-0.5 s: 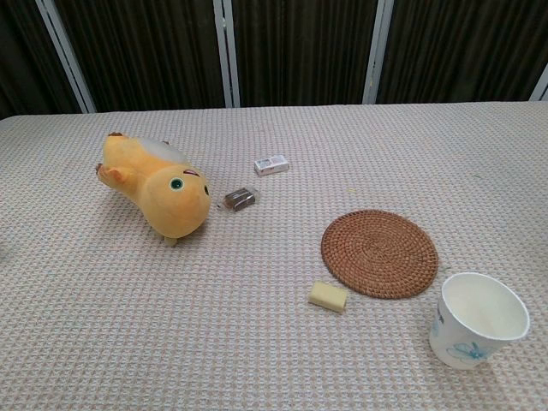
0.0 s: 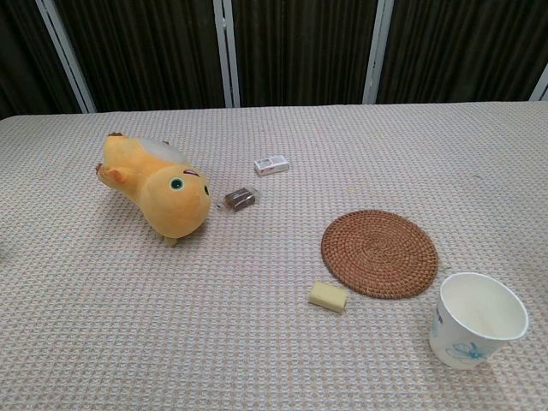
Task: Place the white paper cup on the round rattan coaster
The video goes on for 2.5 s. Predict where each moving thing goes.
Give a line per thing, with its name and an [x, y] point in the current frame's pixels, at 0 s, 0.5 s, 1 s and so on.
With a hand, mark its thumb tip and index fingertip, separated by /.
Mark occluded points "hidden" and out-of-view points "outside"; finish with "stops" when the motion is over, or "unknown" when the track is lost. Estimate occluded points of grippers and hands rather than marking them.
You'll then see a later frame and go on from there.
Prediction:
white paper cup: [477, 319] [477, 319] [473, 327] [440, 266] [401, 214] [387, 213]
five-fingered robot hand: outside [546, 330]/[450, 234] [490, 351]/[412, 273] [451, 285]/[395, 220] [411, 230]/[376, 171] [410, 244]/[371, 162]

